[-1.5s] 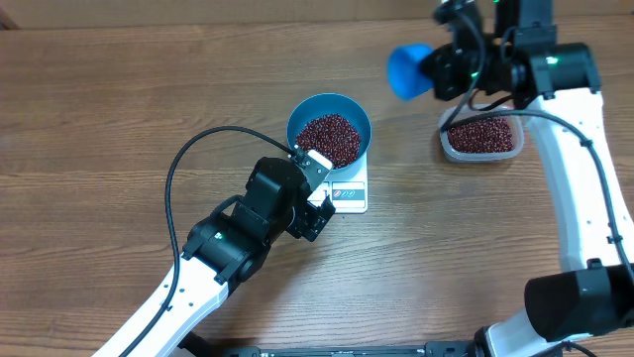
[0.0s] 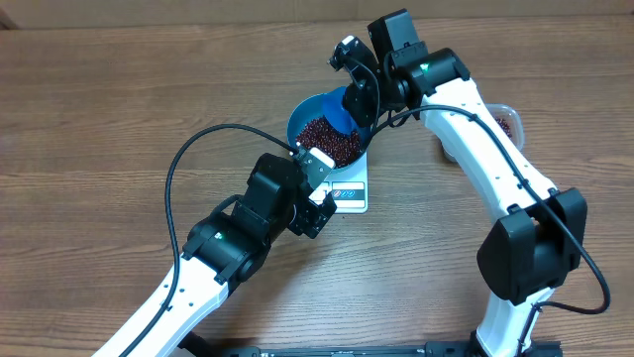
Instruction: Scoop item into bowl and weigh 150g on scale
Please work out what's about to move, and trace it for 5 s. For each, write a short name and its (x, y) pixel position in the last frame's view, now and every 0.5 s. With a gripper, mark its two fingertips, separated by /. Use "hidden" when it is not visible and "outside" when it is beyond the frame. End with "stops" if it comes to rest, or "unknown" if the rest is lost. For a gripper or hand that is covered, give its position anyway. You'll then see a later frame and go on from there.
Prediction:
blue plastic scoop: (343, 109) (340, 115) (337, 121) (334, 126) (327, 132) (322, 133) (322, 128) (329, 125) (346, 114) (353, 107) (354, 106)
robot's right gripper: (349, 103)/(349, 103) (348, 107)/(348, 107) (338, 116)/(338, 116) (339, 122)/(339, 122) (330, 131)/(330, 131) (327, 132)/(327, 132) (326, 123)/(326, 123) (334, 120)/(334, 120) (346, 106)/(346, 106) (353, 103)/(353, 103) (353, 103)/(353, 103)

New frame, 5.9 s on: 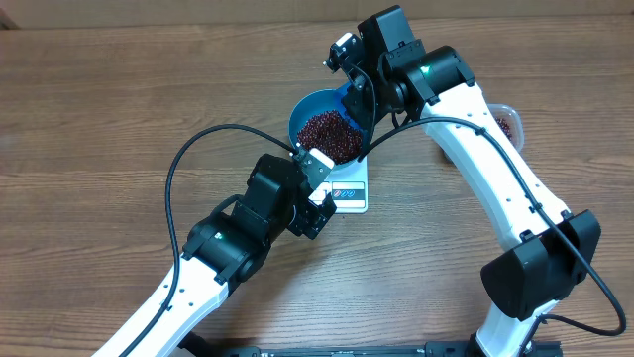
blue plastic scoop: (354, 105) (354, 105) (354, 105) (353, 105) (354, 105) (355, 105) (352, 106) (349, 105) (338, 112) (329, 117) (334, 115)
robot's right gripper: (356, 101)/(356, 101) (356, 101)/(356, 101) (356, 101)/(356, 101) (356, 101)/(356, 101) (356, 101)/(356, 101) (358, 101)/(358, 101) (353, 101)/(353, 101) (352, 100)/(352, 100) (344, 105)/(344, 105) (336, 109)/(336, 109) (341, 105)/(341, 105)

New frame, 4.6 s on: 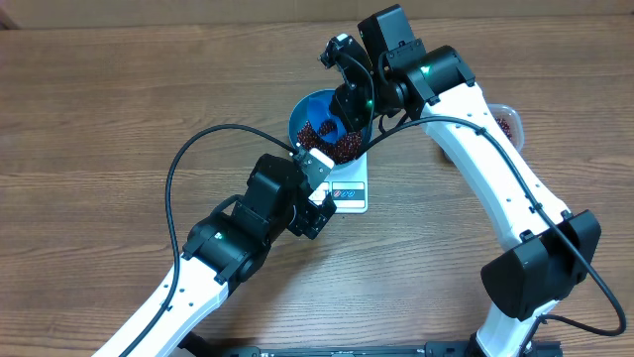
blue plastic scoop: (329, 117) (335, 115) (339, 114) (337, 115) (335, 115) (407, 89) (480, 64) (515, 79) (525, 99) (525, 100) (509, 107)
robot's right gripper: (336, 108)/(336, 108) (341, 105)/(341, 105) (344, 105)/(344, 105) (342, 106)/(342, 106) (341, 103)/(341, 103) (377, 71)/(377, 71) (488, 50)/(488, 50) (533, 77)/(533, 77) (524, 86)/(524, 86) (531, 83)/(531, 83) (521, 87)/(521, 87)

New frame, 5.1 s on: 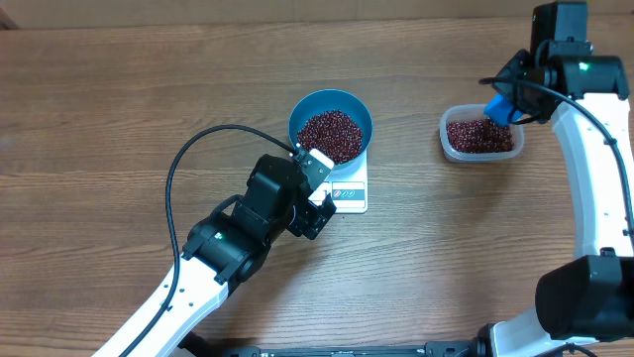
blue plastic scoop: (505, 108) (496, 114) (486, 120) (484, 126) (486, 134) (485, 138) (481, 142) (481, 138) (479, 141) stops
robot's right gripper: (514, 92)/(514, 92) (500, 111)/(500, 111) (498, 106)/(498, 106) (488, 98)/(502, 120) (483, 93)/(506, 128) (479, 104)/(509, 144) (480, 127)/(517, 162) (495, 151)/(537, 183) (492, 138)/(531, 172) (463, 125)/(513, 134) (474, 129)/(530, 133)

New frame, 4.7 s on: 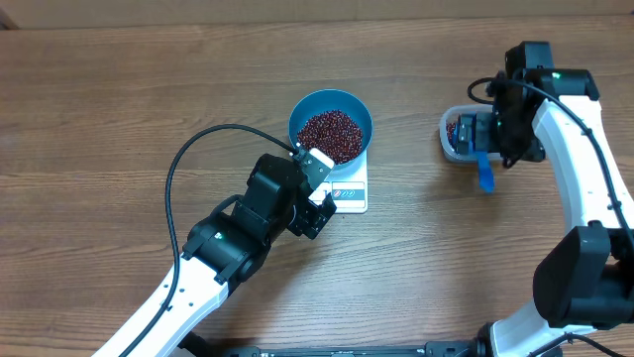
robot's left gripper: (284, 164)/(327, 196) (284, 164)/(327, 196) (284, 164)/(327, 196) (284, 164)/(327, 196) (284, 166)/(326, 198) (280, 180)/(321, 213) (280, 199)/(319, 232) (265, 203)/(311, 223) (265, 202)/(311, 221) (269, 175)/(316, 196) (271, 153)/(319, 175)
robot's right gripper: (460, 151)/(510, 155) (481, 120)/(539, 124) stops

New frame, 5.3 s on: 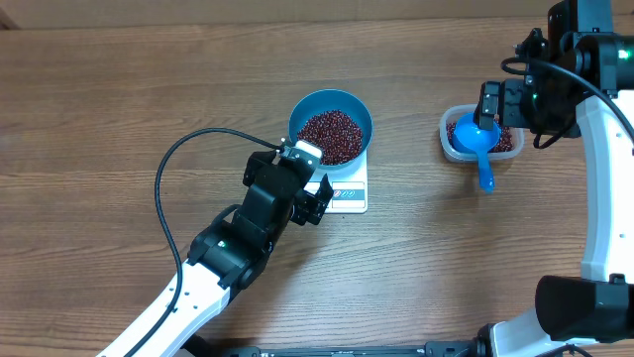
robot's left gripper: (276, 154)/(324, 178) (282, 160)/(327, 186) (280, 166)/(325, 191) (274, 198)/(317, 222) (275, 203)/(318, 227) (269, 174)/(315, 200) (176, 174)/(237, 185) (150, 201)/(208, 199) (156, 213)/(209, 207) stops

